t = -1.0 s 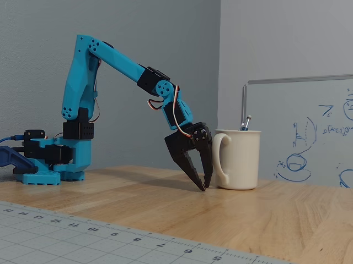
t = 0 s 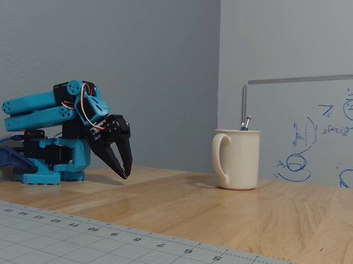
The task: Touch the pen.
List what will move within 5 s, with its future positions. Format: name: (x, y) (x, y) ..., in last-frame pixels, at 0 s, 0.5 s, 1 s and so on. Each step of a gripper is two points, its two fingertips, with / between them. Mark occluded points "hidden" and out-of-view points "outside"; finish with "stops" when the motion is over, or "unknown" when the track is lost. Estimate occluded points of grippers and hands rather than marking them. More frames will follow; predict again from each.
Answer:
gripper: (128, 178)/(128, 178) (128, 178)/(128, 178) (128, 178)/(128, 178) (128, 178)/(128, 178) (128, 178)/(128, 178) (137, 149)/(137, 149) (181, 106)/(181, 106) (216, 103)/(217, 103) (240, 113)/(240, 113) (246, 119)/(246, 119) (246, 120)/(246, 119)

